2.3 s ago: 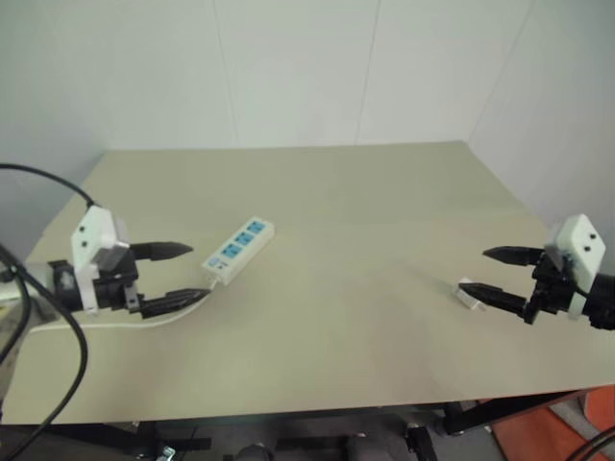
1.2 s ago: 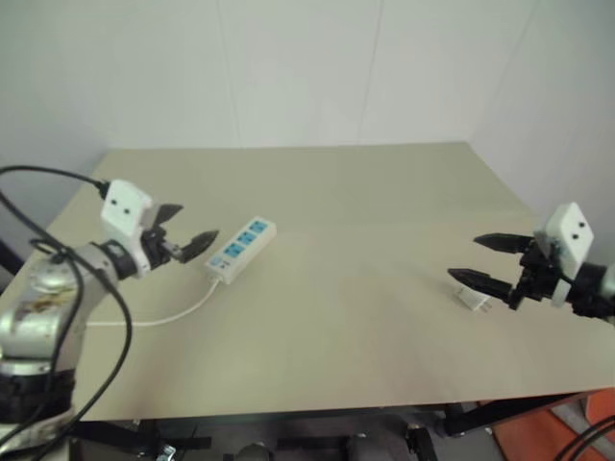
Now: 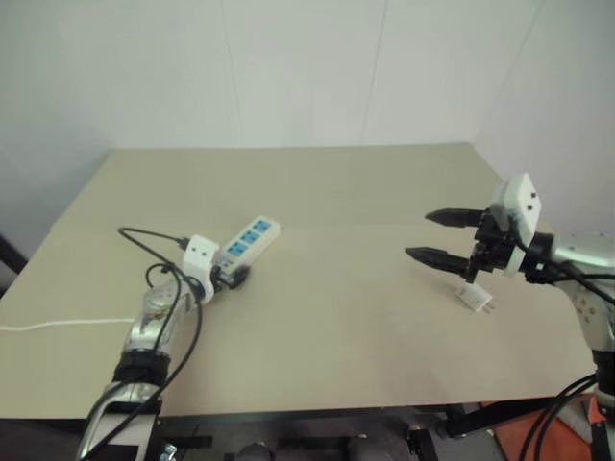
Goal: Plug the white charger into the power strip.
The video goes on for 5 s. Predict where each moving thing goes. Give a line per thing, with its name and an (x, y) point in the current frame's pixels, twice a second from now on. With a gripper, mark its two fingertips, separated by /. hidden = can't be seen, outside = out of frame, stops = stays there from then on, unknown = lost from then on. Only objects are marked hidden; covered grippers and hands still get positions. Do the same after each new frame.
white power strip with blue sockets: (244, 249) (245, 251) (246, 253) (249, 256) (295, 280) (327, 300) (343, 311) (342, 312) (340, 311) stops
left gripper: (217, 254)/(250, 267) (217, 257)/(250, 270) (220, 258)/(252, 273) (223, 261)/(252, 274) (265, 277)/(286, 299) (297, 288)/(309, 319) (312, 293)/(320, 328) (311, 294)/(319, 328) (309, 294)/(316, 328) stops
right gripper: (425, 216)/(405, 250) (423, 214)/(403, 249) (421, 211)/(401, 247) (421, 209)/(401, 244) (425, 205)/(403, 240) (446, 202)/(421, 233) (470, 214)/(442, 239) (484, 247)/(455, 263) (480, 272)/(455, 288) (474, 287)/(452, 304) (466, 287)/(449, 301)

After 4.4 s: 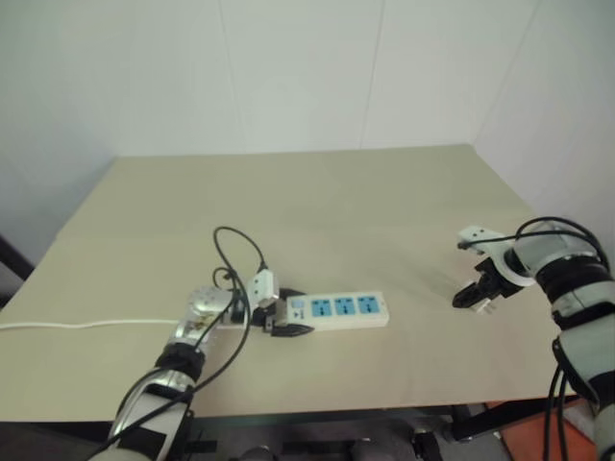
white charger: (477, 299) (473, 298) (461, 286) (403, 246) (342, 252) (312, 279) (305, 284) (300, 289) stops
right gripper: (476, 287)/(453, 304) (468, 287)/(449, 301) (451, 277)/(438, 287) (394, 236)/(384, 245) (335, 238)/(326, 249) (307, 263)/(298, 278) (301, 270)/(291, 284) (296, 275)/(287, 289) (298, 275)/(288, 289) stops

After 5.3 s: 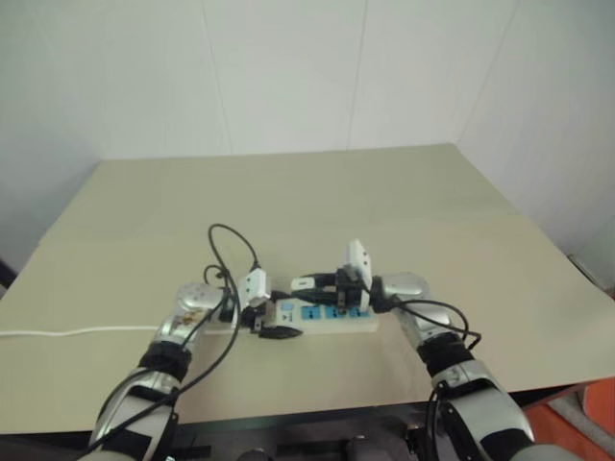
white power strip with blue sockets: (327, 315) (325, 318) (320, 318) (312, 318) (307, 318) (305, 319) (305, 320) (311, 319) (318, 317) stops
white charger: (304, 292) (313, 296) (311, 298) (300, 301) (292, 302) (289, 303) (287, 303) (294, 303) (300, 301) (300, 299) (305, 299)
left gripper: (295, 298)/(303, 332) (294, 300)/(301, 335) (289, 301)/(296, 335) (283, 301)/(289, 336) (278, 302)/(285, 337) (275, 303)/(283, 338) (274, 303)/(283, 339) (280, 303)/(288, 337) (285, 302)/(293, 336) (279, 293)/(285, 332) (251, 268)/(256, 311)
right gripper: (299, 278)/(290, 293) (308, 281)/(300, 300) (306, 283)/(298, 302) (293, 287)/(287, 305) (285, 288)/(281, 306) (283, 290)/(277, 308) (282, 290)/(276, 309) (274, 299)/(272, 334) (283, 293)/(282, 328) (330, 269)/(324, 304) (380, 261)/(373, 296)

